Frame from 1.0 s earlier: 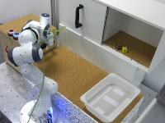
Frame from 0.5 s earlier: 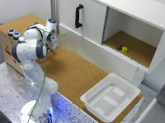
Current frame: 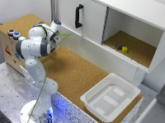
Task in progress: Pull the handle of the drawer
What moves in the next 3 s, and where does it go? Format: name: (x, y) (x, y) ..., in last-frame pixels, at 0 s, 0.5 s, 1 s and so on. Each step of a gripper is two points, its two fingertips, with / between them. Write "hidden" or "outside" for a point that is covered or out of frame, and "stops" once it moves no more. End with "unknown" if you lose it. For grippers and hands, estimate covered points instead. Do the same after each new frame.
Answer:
wooden drawer with black handle: (39, 44) (39, 44) (39, 44) (40, 46) (43, 49) (47, 53) (48, 55)
gripper: (52, 49)/(47, 43) (52, 48)/(48, 44) (50, 47)/(49, 45) (53, 48)/(52, 47) (58, 51)/(57, 50) (64, 55)/(62, 53) (65, 58)/(63, 56)

